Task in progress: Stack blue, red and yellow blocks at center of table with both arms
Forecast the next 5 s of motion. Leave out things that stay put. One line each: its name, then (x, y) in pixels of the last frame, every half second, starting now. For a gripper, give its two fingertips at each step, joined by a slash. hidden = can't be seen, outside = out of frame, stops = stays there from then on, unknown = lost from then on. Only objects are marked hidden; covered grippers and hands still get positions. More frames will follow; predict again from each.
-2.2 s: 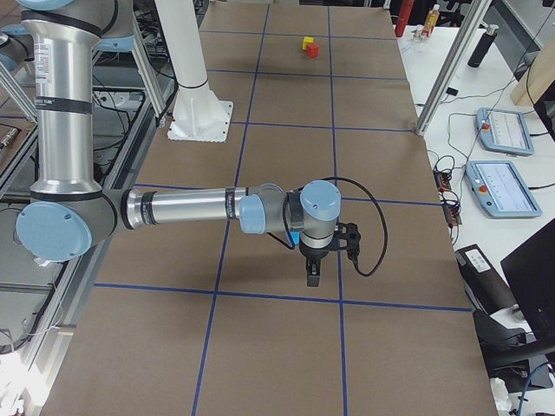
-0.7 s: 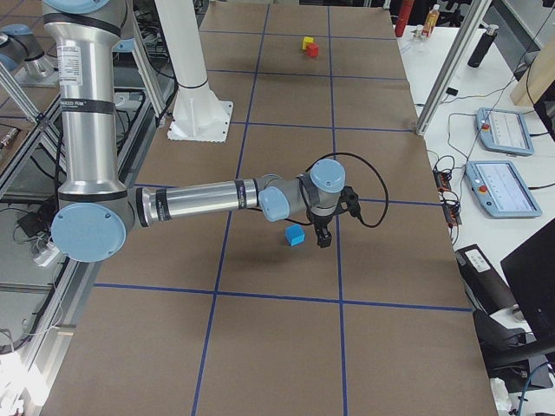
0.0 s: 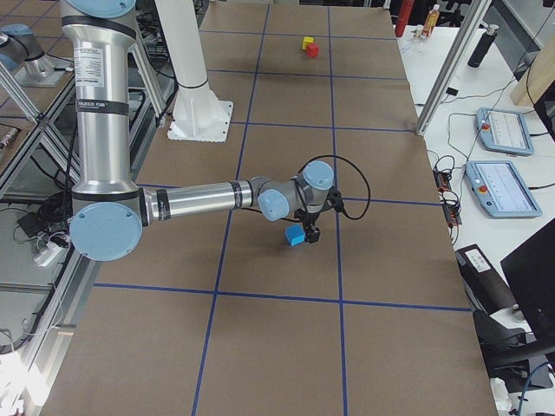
blue block: (294, 235) (294, 235) (298, 227) (311, 201) (323, 173) (324, 123) (317, 119) (313, 118) (311, 119) stops
robot's right gripper: (297, 218)/(308, 240) (292, 220)/(303, 240) (293, 221)/(304, 240) (307, 218)/(313, 230) (326, 165)/(331, 175) (329, 120)/(330, 129) (322, 115)/(321, 123) (317, 113)/(317, 121) (314, 116)/(314, 123) (313, 115)/(313, 125) (323, 109)/(323, 123)

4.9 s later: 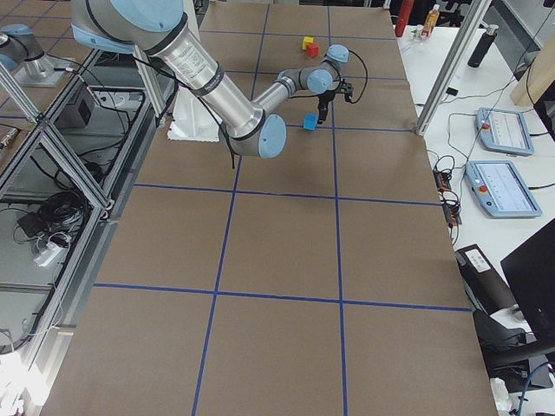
robot's left gripper: outside (310, 2)/(310, 10) (311, 20)/(315, 28) (309, 37)/(315, 44) (305, 41)/(310, 49) (305, 44)/(310, 52) (307, 45)/(311, 54) (308, 47)/(312, 55) (309, 46)/(313, 54) (311, 47)/(313, 52) (315, 39)/(317, 43)
robot's right gripper: (319, 110)/(319, 124) (333, 119)/(335, 135) (340, 135)/(344, 152) stops

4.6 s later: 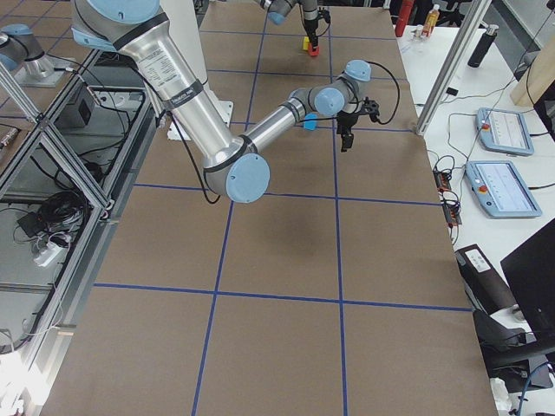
red block: (313, 49) (314, 52) (314, 55) (316, 70) (319, 97) (317, 106) (316, 111) stops
robot's left gripper: (311, 46)/(314, 51) (316, 36)/(318, 41) (318, 37)/(319, 43) (311, 68)/(309, 76) (319, 95)/(316, 103) (317, 102)/(315, 109) (316, 107)/(314, 115) stops
robot's right gripper: (339, 134)/(343, 151) (339, 134)/(343, 151) (349, 148)/(354, 166) (359, 188)/(364, 210) (350, 221)/(352, 247) (342, 231)/(342, 258) stops

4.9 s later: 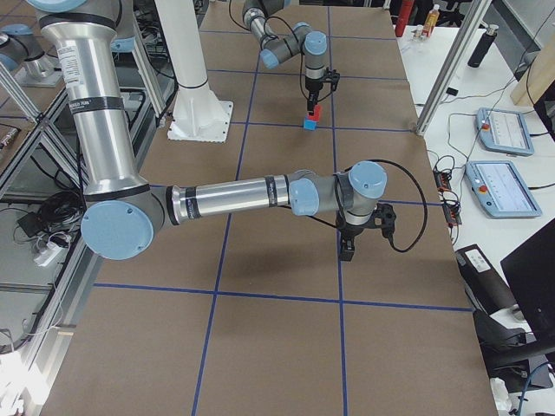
robot's left gripper: (315, 106)/(311, 115) (313, 94)/(309, 106) (324, 57)/(320, 69) (330, 25)/(325, 36) (326, 22)/(321, 32) (322, 25)/(319, 35) (319, 27)/(317, 37) (316, 35)/(314, 44) (315, 36)/(313, 45) stops

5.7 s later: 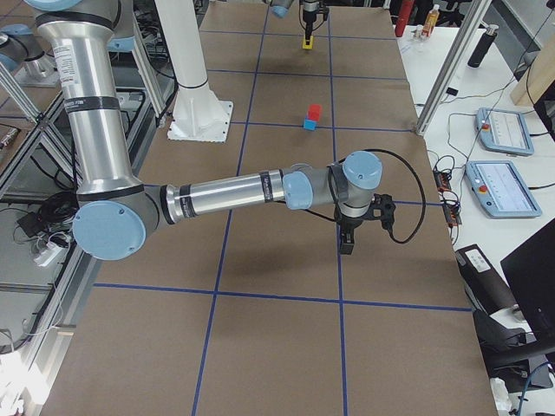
yellow block: (308, 42) (316, 35) (318, 50) (319, 68) (319, 83) (316, 94) (314, 99) stops
robot's left gripper: (308, 40)/(307, 45) (316, 34)/(314, 39) (323, 42)/(322, 48) (322, 64)/(320, 70) (321, 82)/(319, 88) (317, 93)/(315, 100) (316, 97)/(314, 104) (315, 99)/(313, 106) (316, 100)/(314, 107) (316, 98)/(313, 108) (320, 89)/(317, 100)
robot's right gripper: (342, 223)/(343, 250) (337, 233)/(339, 261) (317, 243)/(319, 273) (309, 245)/(310, 275) stops

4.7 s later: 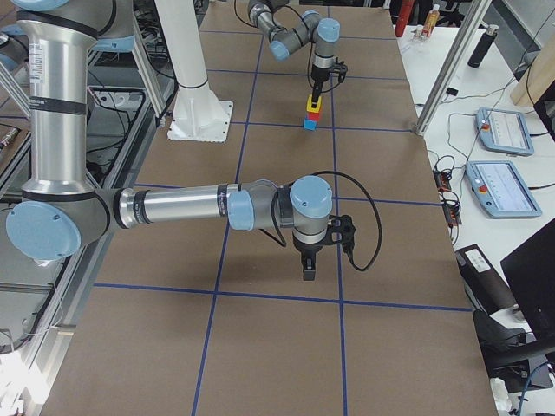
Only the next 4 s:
robot's left gripper: (317, 96)/(313, 108) (320, 75)/(316, 86) (317, 34)/(314, 45) outside/(313, 5) outside stops
robot's right gripper: (307, 243)/(308, 274) (308, 242)/(309, 272) (308, 244)/(310, 274) (303, 251)/(304, 281) (302, 251)/(303, 282) (301, 252)/(302, 282) (300, 252)/(300, 283) stops

